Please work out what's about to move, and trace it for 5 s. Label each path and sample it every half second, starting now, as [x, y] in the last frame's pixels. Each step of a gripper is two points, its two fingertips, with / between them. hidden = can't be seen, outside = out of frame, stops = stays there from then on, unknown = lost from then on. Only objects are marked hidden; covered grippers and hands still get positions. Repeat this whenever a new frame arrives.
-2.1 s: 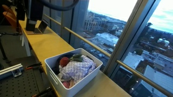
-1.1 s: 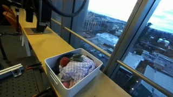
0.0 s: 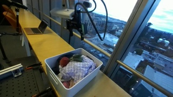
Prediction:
purple checkered garment: [78, 68] [78, 68] [78, 69] [77, 70] [77, 65] [73, 52] [66, 33] [58, 21] [50, 26] [53, 30] [58, 39]
red plush radish with green leaves: [70, 60] [70, 60] [70, 62] [69, 63] [69, 53] [66, 35] [59, 14] [51, 2] [45, 10] [50, 16] [54, 26]
gripper: [82, 40]/[72, 36] [84, 53]/[76, 49] [82, 65]/[74, 60] [79, 70]/[74, 67] [76, 59]/[75, 59] [80, 34]/[78, 33] [73, 8]/[72, 8] [59, 2]/[58, 2] [52, 12]/[51, 12] [58, 16]/[57, 16] [62, 27]/[61, 27]

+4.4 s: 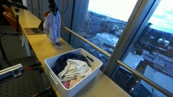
purple checkered garment: [52, 28] [57, 37] [59, 46] [58, 52] [58, 53] stops
red plush radish with green leaves: [49, 14] [53, 24] [54, 35] [56, 47] [58, 52] stops
light grey garment: [75, 70] [75, 70] [75, 70] [75, 70] [75, 70] [75, 70] [75, 69] [74, 69] [74, 68] [74, 63] [76, 49]
dark navy garment: [69, 63] [69, 63] [69, 63] [69, 63] [69, 63] [69, 63] [69, 63] [68, 63] [68, 64] [69, 62] [74, 52]
pale peach garment: [76, 80] [76, 80] [76, 80] [76, 80] [76, 80] [76, 80] [76, 80] [76, 79] [76, 78] [77, 78] [77, 77]
gripper: [56, 16]/[55, 15] [62, 24]/[61, 23] [60, 38]/[59, 38] [61, 38]/[59, 36] [68, 31]/[65, 28] [78, 46]/[74, 42] [81, 61]/[77, 55] [78, 70]/[74, 64] [76, 69]/[74, 65] [76, 60]/[76, 60] [80, 39]/[80, 39]

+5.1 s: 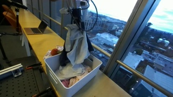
light grey garment: [77, 44] [74, 17] [65, 11] [62, 25] [59, 40] [59, 46] stops
dark navy garment: [75, 48] [72, 25] [62, 18] [60, 30] [57, 44] [57, 47] stops
gripper: [80, 32]/[80, 32] [75, 5]/[75, 5] outside [64, 18]/[64, 18] [62, 35]/[61, 34] [65, 34]/[62, 32] [72, 37]/[68, 34] [76, 54]/[72, 48] [74, 68]/[70, 62] [72, 76]/[68, 69] [71, 73]/[69, 69]

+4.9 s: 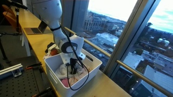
off-white garment: [71, 71] [71, 66] [74, 48] [71, 24] [65, 12] [59, 23] [59, 37] [60, 41] [61, 42] [64, 44] hidden
pink garment: [66, 81] [65, 76] [70, 60] [70, 35] [66, 21] [58, 31] [57, 42] [57, 43] [58, 43] [61, 42] [61, 42]
pale peach garment: [78, 76] [77, 75] [76, 72] [75, 72] stops
gripper: [72, 74]/[69, 70] [72, 66]/[71, 65] [77, 49]/[76, 48] [77, 22]/[76, 22] [66, 6]/[65, 6] [61, 25]/[60, 24] [60, 38]/[58, 37] [65, 35]/[62, 32] [73, 38]/[69, 34] [77, 54]/[73, 49] [74, 67]/[70, 61]

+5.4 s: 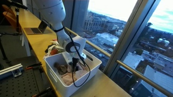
pale peach garment: [75, 73] [75, 74] [75, 72] [81, 60] [79, 38] [68, 24] [61, 27] [61, 35] [61, 38] [61, 40] [61, 41]
brown plush animal: [62, 69] [62, 68] [63, 63] [68, 44] [64, 21] [56, 8] [51, 16] [51, 28] [51, 35] [49, 42] [47, 47]
gripper: [73, 74]/[69, 67] [72, 73]/[70, 69] [72, 67]/[72, 67] [80, 48]/[80, 48] [78, 22]/[78, 22] [66, 7]/[66, 7] [59, 19]/[59, 19] [60, 34]/[60, 34] [60, 38]/[58, 36] [63, 32]/[58, 30] [65, 32]/[58, 29]

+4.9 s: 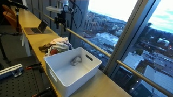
pale peach garment: [61, 41] [61, 41] [61, 41] [61, 41] [61, 42] [62, 45] [63, 44] [65, 38] [67, 30] [70, 30] [72, 32]
gripper: [65, 31]/[58, 29] [65, 32]/[58, 29] [65, 35]/[58, 34] [64, 38]/[57, 37] [65, 39]/[60, 38] [64, 48]/[59, 46] [63, 47]/[60, 46] [64, 38]/[63, 38] [69, 29]/[68, 29] [73, 28]/[72, 28] [74, 32]/[73, 31]

